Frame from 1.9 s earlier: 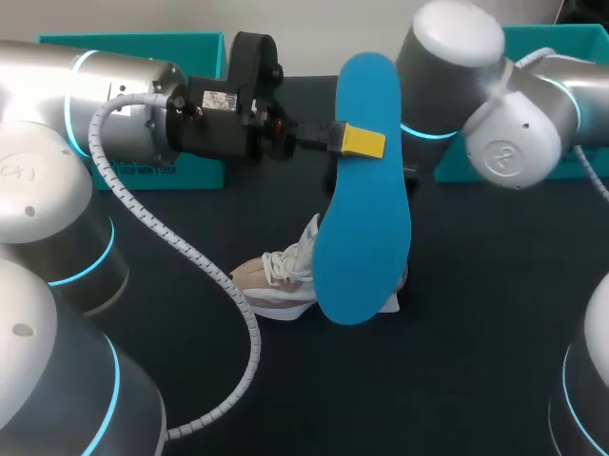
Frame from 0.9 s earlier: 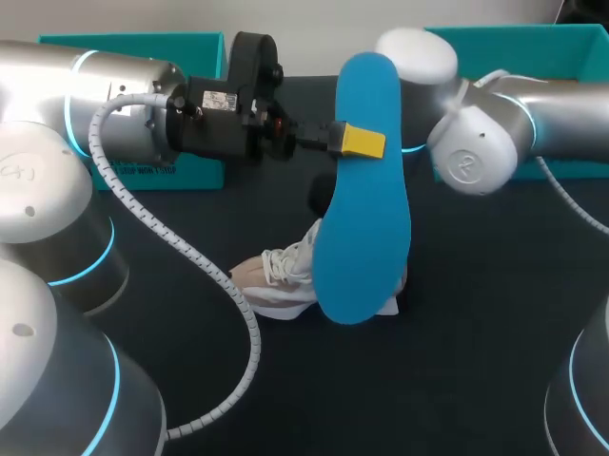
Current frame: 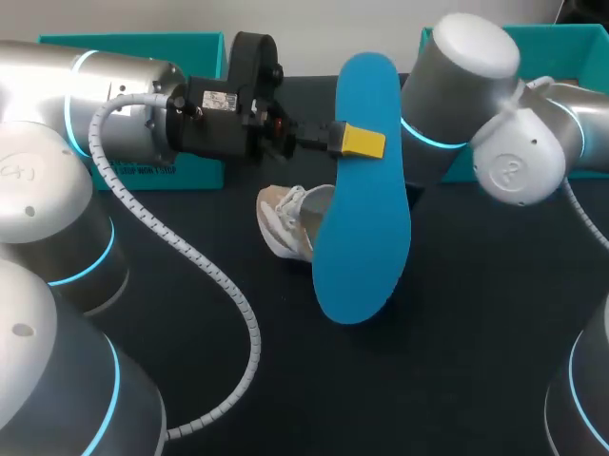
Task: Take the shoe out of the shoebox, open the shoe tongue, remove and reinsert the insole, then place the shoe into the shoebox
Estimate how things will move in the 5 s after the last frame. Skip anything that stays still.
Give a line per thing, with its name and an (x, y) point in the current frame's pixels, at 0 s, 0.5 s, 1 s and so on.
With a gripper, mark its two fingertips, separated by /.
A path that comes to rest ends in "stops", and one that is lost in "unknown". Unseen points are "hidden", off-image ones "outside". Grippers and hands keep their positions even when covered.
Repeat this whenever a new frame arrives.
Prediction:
white and beige sneaker: (326, 238) (327, 250) (329, 261) (329, 270) stops
black and blue insole: (364, 195) (364, 195) (364, 195) (364, 195) (364, 195) (364, 195) (364, 195) (364, 195) (364, 195) (341, 181) (317, 166)
robot's left gripper: (383, 152)/(383, 151) (383, 152)/(383, 151) (383, 152)/(383, 151) (383, 152)/(383, 151) (383, 152)/(383, 151) (383, 152)/(383, 151) (383, 152)/(383, 151) (383, 152)/(383, 151) (383, 152)/(383, 151) (370, 164)/(370, 164) (333, 160)/(333, 162)
robot's right gripper: (353, 254)/(354, 254) (356, 260)/(358, 260) (352, 282)/(354, 282) (351, 291)/(353, 292) (335, 276)/(370, 284) (355, 263)/(394, 276) (359, 248)/(392, 268) (384, 215)/(404, 242) (412, 185)/(420, 216) stops

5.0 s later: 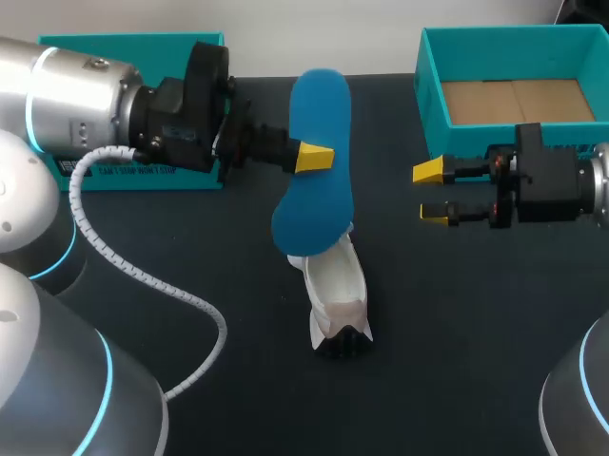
black and blue insole: (317, 166) (306, 153) (302, 155) (302, 186) (314, 207) (330, 220) (350, 218) (355, 217) (360, 216) (363, 219) (362, 224)
robot's left gripper: (333, 160)/(333, 162) (316, 153)/(316, 157) (313, 160)/(313, 164) (308, 194)/(308, 197) (313, 232)/(313, 234) (340, 243)/(340, 245) (362, 241)/(362, 242) (370, 240)/(370, 242) (350, 223)/(348, 245) (314, 207)/(303, 249) (319, 199)/(292, 239)
robot's right gripper: (413, 183)/(420, 215) (412, 183)/(419, 215) (413, 183)/(420, 215) (411, 182)/(417, 215) (391, 176)/(396, 210) (367, 178)/(370, 197) (354, 180)/(357, 205) (350, 194)/(351, 196) (354, 196)/(354, 198) (357, 203)/(357, 205) (355, 209)/(355, 211)

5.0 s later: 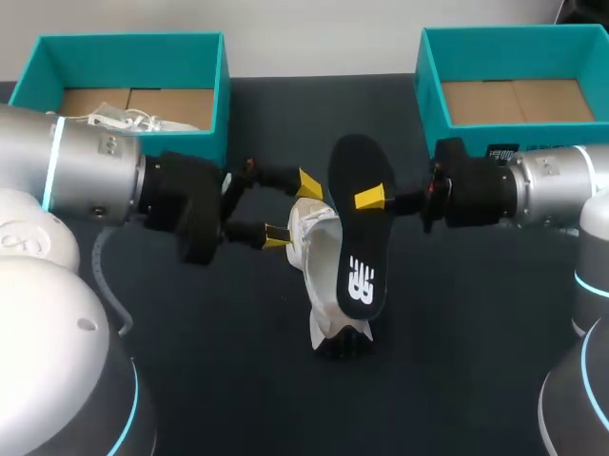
black and blue insole: (362, 224) (361, 223) (358, 229) (356, 234) (355, 235) (355, 235) (356, 234) (356, 233) (358, 230) stops
robot's left gripper: (319, 199)/(292, 239) (325, 196)/(295, 235) (344, 172)/(299, 211) (362, 170)/(306, 204) (375, 179)/(314, 202) (384, 176)/(321, 190) (394, 173)/(330, 184) (384, 170)/(320, 187) (359, 163)/(298, 187) (332, 166)/(280, 194) (317, 161)/(281, 199)

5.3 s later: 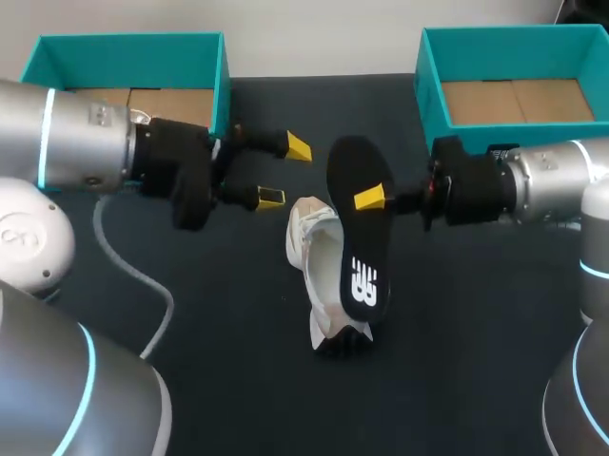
black and blue insole: (363, 227) (355, 231) (348, 235) (337, 239) (332, 239) (331, 237) (330, 238) (331, 240) (326, 242) (298, 237) (285, 234)
robot's left gripper: (308, 161)/(285, 201) (295, 163)/(292, 204) (302, 185)/(308, 223) (327, 185)/(328, 222) (335, 192)/(334, 219) (335, 200)/(335, 215) (332, 200)/(332, 215) (332, 206)/(332, 209) (330, 209)/(330, 212) (308, 211)/(308, 215) (295, 209)/(295, 213)
robot's right gripper: (355, 210)/(355, 212) (354, 213)/(354, 215) (342, 217)/(342, 219) (329, 222)/(329, 223) (324, 222)/(324, 223) (323, 221)/(323, 222) (322, 220)/(322, 222) (323, 221)/(322, 223) (335, 216)/(336, 233) (364, 219)/(374, 226) (364, 227)/(374, 207)

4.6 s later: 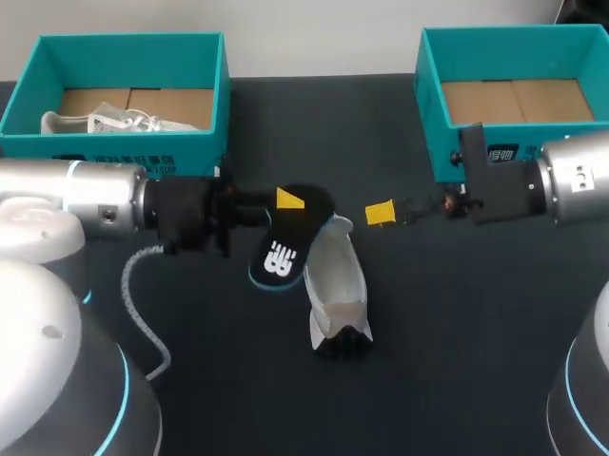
black and blue insole: (292, 236) (283, 234) (280, 233) (280, 233) (283, 243) (294, 277) (312, 308) (321, 314) (322, 310) stops
robot's left gripper: (304, 211)/(304, 215) (294, 210)/(294, 214) (294, 211)/(294, 215) (294, 211)/(294, 215) (297, 217)/(297, 221) (311, 248)/(311, 252) (325, 286)/(325, 290) (333, 291)/(334, 295) (334, 286)/(334, 289) stops
robot's right gripper: (366, 222)/(378, 223) (367, 225)/(376, 206) (372, 239)/(381, 209) (365, 250)/(369, 199) (366, 259)/(360, 201) (392, 274)/(377, 219) (394, 285)/(381, 231) (397, 293)/(383, 241) (395, 294)/(381, 243) (382, 297)/(367, 248) (377, 299)/(364, 250)

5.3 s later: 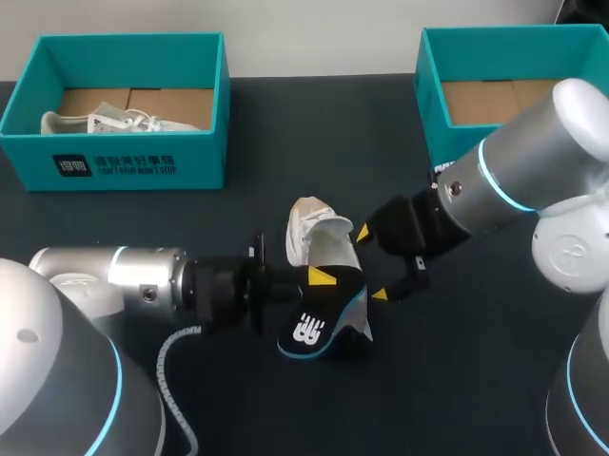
black and blue insole: (324, 306) (327, 301) (331, 296) (334, 292) (335, 287) (335, 290) (334, 284) (333, 278) (333, 273) stops
robot's left gripper: (335, 288)/(335, 291) (342, 294)/(342, 298) (339, 291)/(339, 294) (339, 286)/(339, 289) (336, 282)/(336, 285) (339, 268)/(338, 290) (344, 272)/(343, 297) (341, 295)/(340, 299) (335, 284)/(335, 287) (336, 271)/(335, 288) (335, 294)/(335, 297)

